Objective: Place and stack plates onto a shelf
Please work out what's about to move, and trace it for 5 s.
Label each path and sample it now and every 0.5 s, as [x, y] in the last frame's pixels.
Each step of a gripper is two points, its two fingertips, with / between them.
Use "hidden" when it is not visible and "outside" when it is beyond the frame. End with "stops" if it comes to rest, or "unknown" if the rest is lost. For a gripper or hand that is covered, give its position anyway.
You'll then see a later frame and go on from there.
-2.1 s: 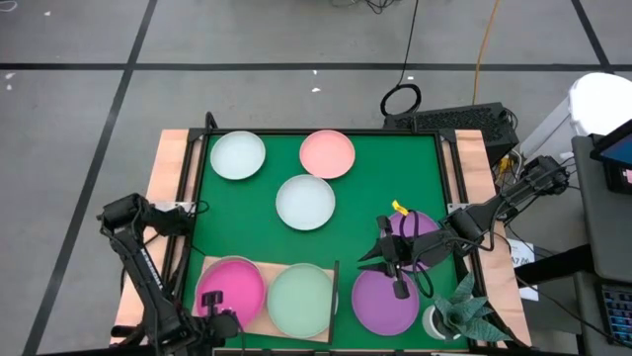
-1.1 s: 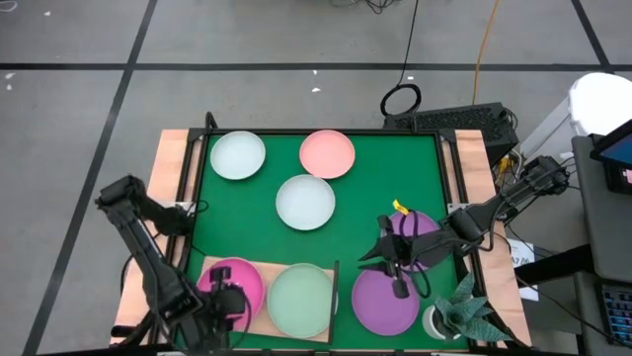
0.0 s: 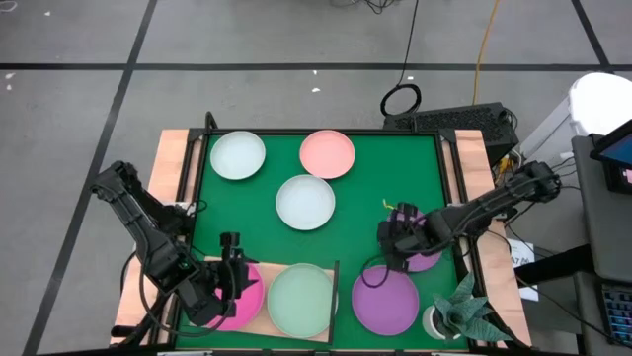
purple plate: [412, 241] [412, 241] [409, 238] [407, 236] [406, 236] [405, 238] [391, 237] [370, 240] [332, 262] [301, 293] [299, 296]
robot's left gripper: [259, 264]/[258, 281] [259, 264]/[258, 281] [261, 260]/[261, 276] [264, 259]/[263, 276] [264, 259]/[263, 276] [264, 259]/[263, 276] [265, 257]/[264, 273] [265, 257]/[264, 273] [265, 257]/[264, 274] [263, 249]/[264, 266] [263, 249]/[263, 265]
robot's right gripper: [388, 238]/[389, 234] [391, 225]/[389, 222] [390, 218]/[389, 213] [386, 216]/[384, 210] [390, 213]/[387, 208] [387, 213]/[387, 213] [377, 200]/[377, 200] [368, 206]/[368, 206] [339, 221]/[339, 221] [300, 260]/[300, 260] [296, 267]/[296, 267]

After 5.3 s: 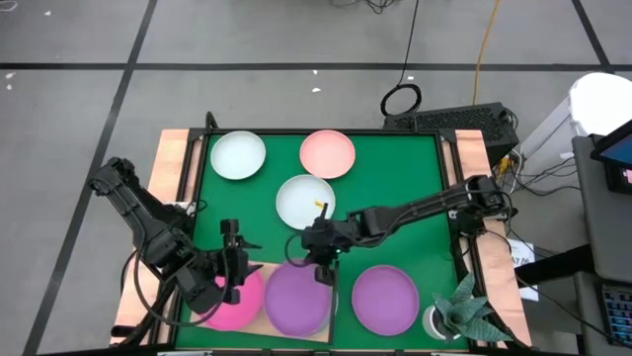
robot's left gripper: [263, 249]/[263, 265] [263, 249]/[263, 265] [263, 249]/[263, 265] [263, 249]/[263, 265] [263, 249]/[263, 265] [263, 249]/[263, 266] [264, 247]/[265, 263] [264, 246]/[265, 263] [264, 245]/[265, 262] [264, 245]/[265, 262] [269, 235]/[270, 251]
robot's right gripper: [304, 262]/[304, 262] [311, 261]/[311, 261] [311, 262]/[311, 262] [308, 265]/[308, 261] [306, 266]/[305, 261] [342, 268]/[342, 264] [356, 284]/[356, 284] [341, 297]/[341, 297] [337, 301]/[337, 301] [358, 275]/[358, 275] [357, 229]/[357, 229]

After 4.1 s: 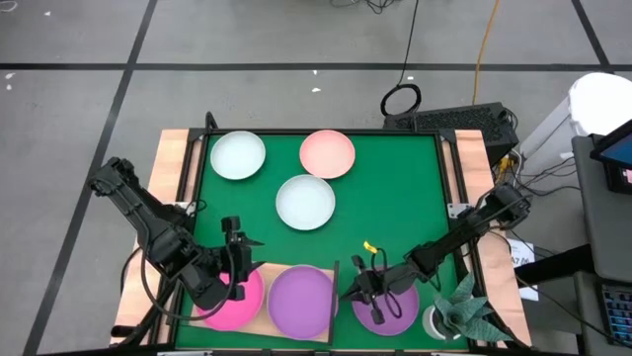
white plate: [305, 202] [305, 202] [305, 202] [305, 202] [305, 202] [306, 206] [307, 211] [307, 215] [307, 215] [313, 202] [317, 205]
robot's left gripper: [264, 245]/[265, 262] [264, 245]/[266, 261] [270, 233]/[272, 249] [273, 230]/[276, 245] [270, 236]/[273, 251] [269, 239]/[272, 254] [271, 240]/[273, 255] [271, 240]/[273, 255] [271, 240]/[273, 255] [271, 240]/[273, 255] [282, 244]/[282, 259]
robot's right gripper: [339, 300]/[339, 300] [363, 269]/[363, 269] [355, 224]/[355, 224] [337, 209]/[337, 209] [324, 216]/[322, 209] [326, 219]/[324, 214] [327, 225]/[325, 217] [329, 226]/[326, 218] [333, 226]/[330, 218] [330, 221]/[330, 220] [334, 229]/[334, 229]

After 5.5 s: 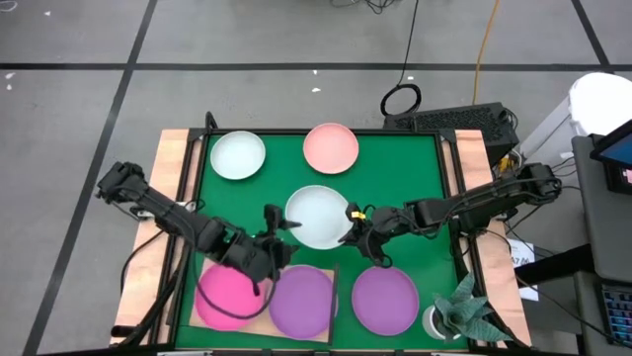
white plate: [319, 218] [320, 218] [321, 218] [317, 221] [304, 226] [282, 251] [253, 281] [237, 289] [234, 288] stops
robot's left gripper: [301, 225]/[300, 246] [298, 229]/[292, 244] [294, 227]/[290, 236] [293, 239]/[292, 240] [290, 244]/[290, 244] [264, 281]/[264, 281] [233, 315]/[232, 316] [220, 321]/[220, 322] [220, 322]/[219, 323] [222, 309]/[220, 319] [239, 287]/[238, 301]
robot's right gripper: [338, 242]/[337, 242] [338, 242]/[338, 241] [338, 242]/[338, 242] [337, 242]/[337, 241] [332, 251]/[328, 239] [344, 253]/[339, 238] [344, 234]/[342, 220] stops

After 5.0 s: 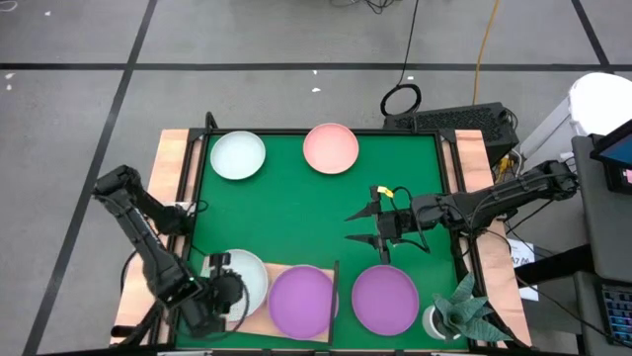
light pink plate: [331, 148] [331, 148] [331, 148] [331, 148] [331, 148] [331, 148] [331, 148] [332, 148] [332, 153] [327, 170] [315, 199]
robot's left gripper: [239, 287]/[238, 301] [235, 294]/[235, 298] [230, 309]/[229, 313] [238, 292]/[237, 297] [266, 245]/[265, 250] [271, 213]/[271, 218] stops
robot's right gripper: [344, 236]/[342, 221] [345, 236]/[342, 222] [345, 236]/[342, 222] [344, 229]/[343, 215] [336, 192]/[338, 181] [336, 183]/[338, 173] [336, 180]/[338, 172] [331, 176]/[333, 168] [334, 176]/[334, 175] [331, 195]/[331, 194] [320, 223]/[320, 223]

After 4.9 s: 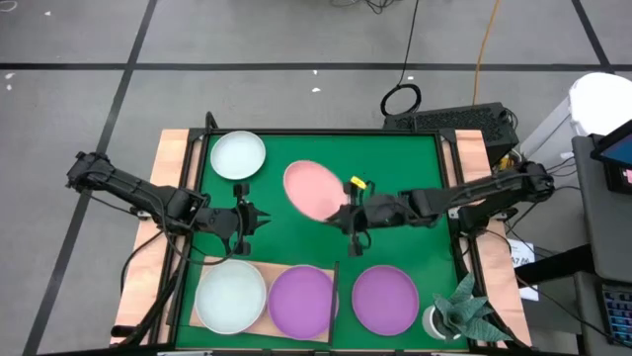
light pink plate: [316, 191] [310, 231] [302, 253] [294, 274] [294, 285] [296, 293] [300, 298] stops
robot's right gripper: [322, 222]/[322, 222] [319, 263]/[319, 263] [300, 306]/[300, 306] [299, 308]/[299, 308] [303, 315]/[303, 315] [305, 319]/[305, 319] [306, 328]/[305, 320] [319, 323]/[316, 314] [366, 302]/[366, 294] [365, 325]/[365, 317] [370, 330]/[370, 321]

